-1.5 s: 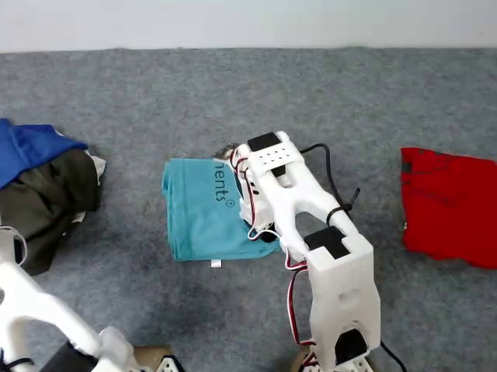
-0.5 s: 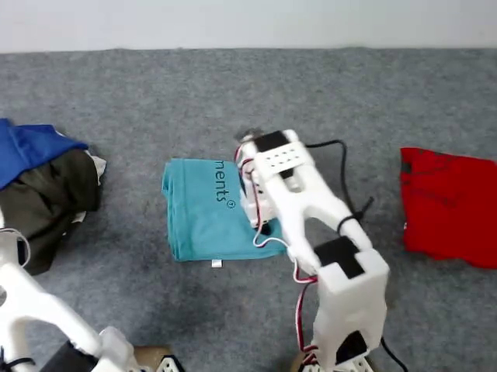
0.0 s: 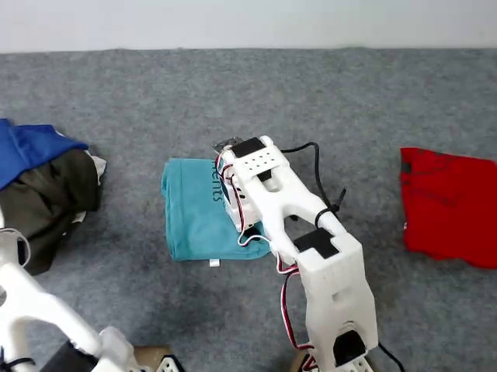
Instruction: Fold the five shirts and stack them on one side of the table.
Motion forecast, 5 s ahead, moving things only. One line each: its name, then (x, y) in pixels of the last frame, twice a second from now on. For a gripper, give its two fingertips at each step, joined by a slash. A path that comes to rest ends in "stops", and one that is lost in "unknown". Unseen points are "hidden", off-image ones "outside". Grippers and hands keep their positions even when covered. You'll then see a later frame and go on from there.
teal shirt: (222, 209) (243, 201) (263, 192) (283, 184) (281, 182) (280, 181) (278, 180) (277, 180) (304, 185) (374, 188) (422, 184)
right gripper: (245, 225)/(252, 236) (270, 202)/(276, 211) (295, 179)/(300, 186) (320, 157)/(325, 161) (312, 154)/(321, 163) (304, 157)/(314, 169) (295, 164)/(303, 177) (289, 170)/(295, 182) (317, 169)/(322, 175) (382, 158)/(387, 164) (430, 155)/(435, 160)

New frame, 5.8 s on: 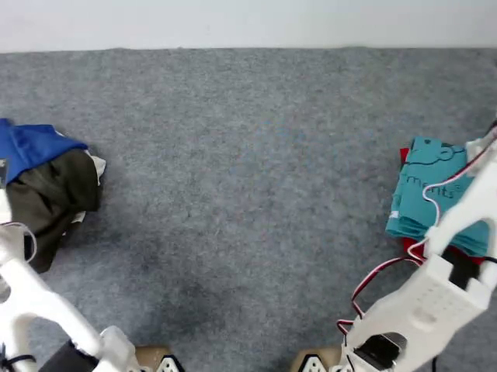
dark olive shirt: (43, 206) (43, 206) (43, 206) (43, 206) (44, 206) (44, 205) (45, 203) (45, 182) (71, 160) (138, 146) (166, 162)
left gripper: (17, 253)/(8, 253) (24, 248)/(14, 248) (35, 249)/(17, 248) (61, 255)/(20, 252) (66, 267)/(24, 261) (52, 259)/(26, 255) (38, 251)/(28, 249) (24, 196)/(17, 195) (33, 93)/(23, 92) (115, 46)/(104, 44) (137, 94)/(127, 91)
right gripper: (478, 169)/(483, 174) (429, 195)/(434, 202) (426, 182)/(432, 198) (409, 199)/(415, 215) (381, 229)/(388, 245) (381, 229)/(388, 245) (381, 229)/(388, 245) (381, 229)/(388, 245) (381, 229)/(388, 245) (381, 229)/(388, 245) (354, 229)/(364, 247)

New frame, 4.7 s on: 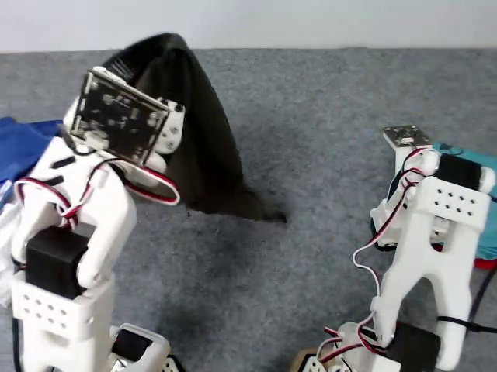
dark olive shirt: (175, 143) (160, 174) (146, 205) (136, 215) (137, 217) (137, 217) (137, 217) (147, 208) (184, 219) (193, 223) (194, 223)
left gripper: (166, 45)/(155, 42) (117, 126)/(108, 124) (68, 208)/(61, 205) (56, 246)/(48, 244) (70, 264)/(61, 262) (76, 268)/(67, 267) (76, 268)/(67, 267) (77, 268)/(64, 267) (106, 277)/(76, 267) (139, 288)/(109, 273) (173, 299)/(145, 280)
right gripper: (381, 229)/(388, 245) (336, 230)/(348, 248) (290, 231)/(308, 251) (253, 227)/(272, 246) (233, 234)/(253, 252) (234, 241)/(250, 257) (239, 244)/(246, 251) (283, 193)/(288, 198) (335, 165)/(340, 171) (346, 161)/(351, 166) (349, 159)/(354, 164)

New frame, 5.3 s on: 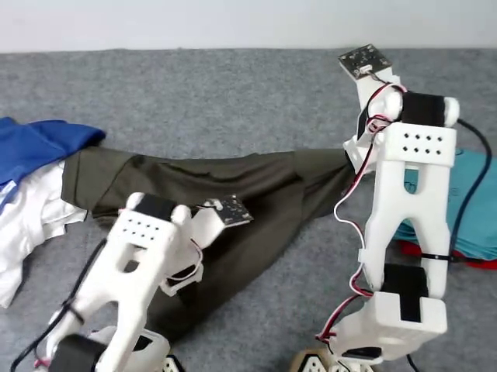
dark olive shirt: (195, 223) (196, 222) (203, 190) (227, 167) (270, 178) (270, 178) (265, 172) (252, 162) (255, 167) (258, 163) (254, 157)
left gripper: (193, 305)/(167, 284) (180, 292)/(175, 288) (158, 236)/(153, 232) (149, 202)/(143, 197) (186, 203)/(166, 189) (202, 232)/(185, 218) (184, 209)/(176, 202) (163, 157)/(153, 150) (190, 168)/(174, 156) (210, 180)/(199, 171) (205, 169)/(196, 162)
right gripper: (351, 158)/(356, 164) (355, 157)/(360, 162) (378, 149)/(383, 154) (398, 109)/(403, 114) (381, 79)/(385, 84) (378, 83)/(383, 88) (377, 86)/(381, 92) (374, 89)/(378, 94) (373, 90)/(378, 96) (378, 90)/(383, 96) (382, 93)/(387, 99)

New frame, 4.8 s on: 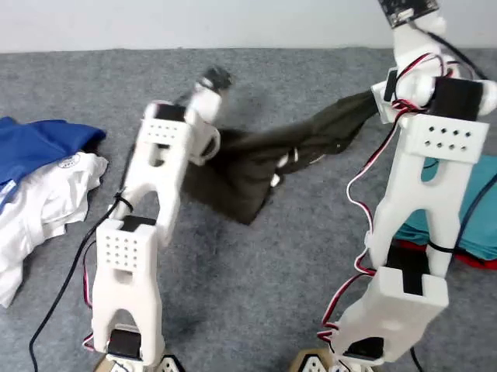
dark olive shirt: (255, 157) (253, 157) (251, 157) (250, 157) (250, 157) (251, 149) (250, 122) (248, 110) (250, 142) (258, 185) (265, 172)
left gripper: (196, 161)/(190, 157) (217, 180)/(205, 171) (238, 198)/(220, 185) (248, 209)/(230, 196) (243, 209)/(234, 203) (210, 163)/(203, 158) (142, 77)/(134, 73) (62, 22)/(54, 20) (6, 42)/(0, 42) (29, 64)/(23, 63) (122, 78)/(115, 76)
right gripper: (381, 93)/(386, 98) (383, 94)/(388, 100) (385, 95)/(390, 101) (387, 96)/(391, 102) (387, 96)/(391, 102) (390, 94)/(395, 99) (411, 55)/(417, 58) (450, 20)/(458, 20) (488, 33)/(495, 33) (468, 55)/(476, 55) (386, 48)/(392, 50)

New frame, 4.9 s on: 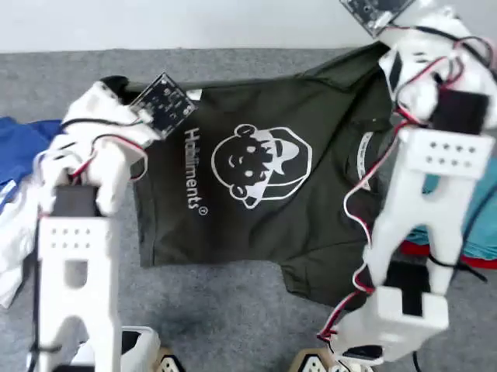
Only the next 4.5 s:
dark olive shirt: (266, 174) (264, 164) (262, 155) (264, 183) (264, 195) (263, 203) (262, 211) (261, 212) stops
left gripper: (121, 82)/(113, 81) (127, 61)/(120, 59) (134, 40)/(127, 36) (136, 98)/(130, 94) (137, 131)/(130, 126) (137, 158)/(130, 153) (137, 184)/(130, 179) (135, 192)/(124, 183) (133, 199)/(119, 187) (130, 192)/(112, 178)
right gripper: (390, 50)/(396, 51) (369, 43)/(375, 43) (349, 36)/(355, 36) (349, 87)/(355, 90) (348, 140)/(354, 144) (346, 193)/(352, 198) (345, 246)/(350, 252) (350, 241)/(359, 249) (356, 236)/(367, 247) (359, 218)/(372, 231)

